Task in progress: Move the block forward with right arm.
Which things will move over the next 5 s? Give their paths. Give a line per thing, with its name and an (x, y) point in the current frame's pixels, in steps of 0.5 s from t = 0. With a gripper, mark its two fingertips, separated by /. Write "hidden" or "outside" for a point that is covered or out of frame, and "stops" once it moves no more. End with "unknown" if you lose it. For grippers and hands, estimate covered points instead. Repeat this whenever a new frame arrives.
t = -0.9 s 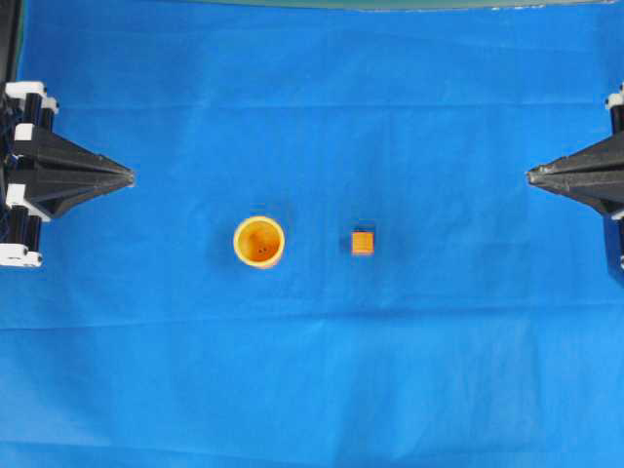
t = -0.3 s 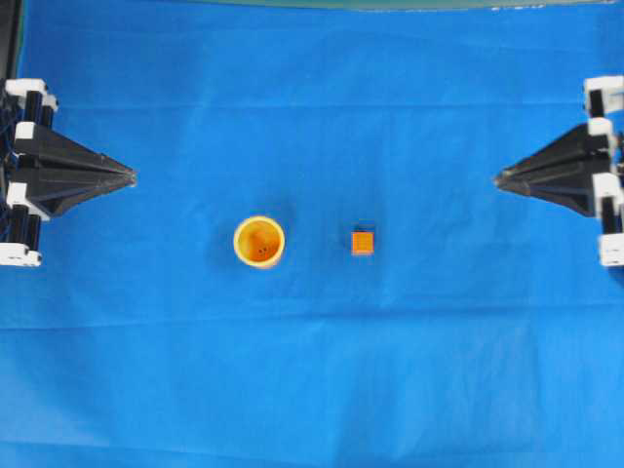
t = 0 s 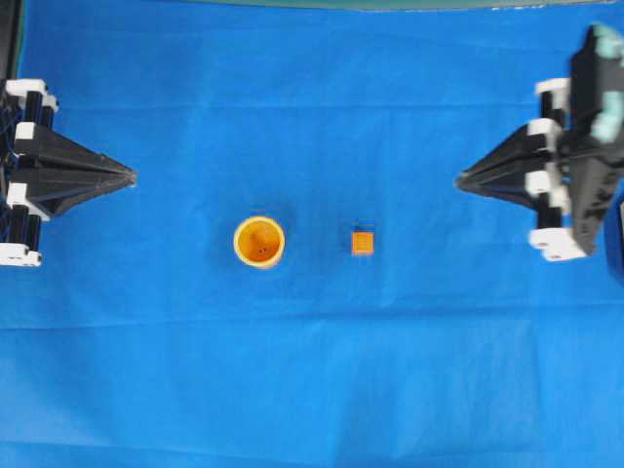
orange block: (363, 243) (363, 243) (363, 243) (363, 243) (363, 243) (363, 243) (363, 243) (362, 243) (364, 241) (374, 230) (393, 228)
robot's right gripper: (444, 194)/(445, 172) (380, 215)/(383, 183) (353, 245)/(357, 188) (344, 262)/(346, 208) (341, 274)/(341, 221) (341, 275)/(340, 222) (340, 274)/(339, 220) (344, 273)/(343, 221) (345, 269)/(345, 227) (351, 254)/(351, 206) (380, 252)/(378, 200)

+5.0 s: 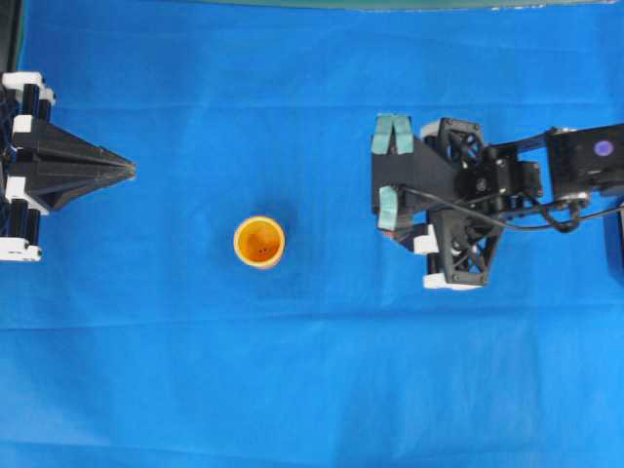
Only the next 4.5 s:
orange block: (392, 226) (407, 266) (415, 321) (415, 370) (412, 416) (406, 458) hidden hidden hidden hidden
robot's left gripper: (117, 166)/(116, 178) (117, 166)/(116, 178) (117, 166)/(116, 178) (117, 166)/(116, 178) (117, 166)/(116, 178) (117, 165)/(116, 177) (118, 166)/(117, 178) (120, 169)/(120, 181) (107, 168)/(106, 179) (80, 163)/(78, 175)
robot's right gripper: (379, 252)/(378, 200) (395, 292)/(388, 236) (403, 354)/(392, 295) (407, 413)/(393, 350) (407, 458)/(391, 393) outside/(380, 435) outside/(381, 459) outside outside outside

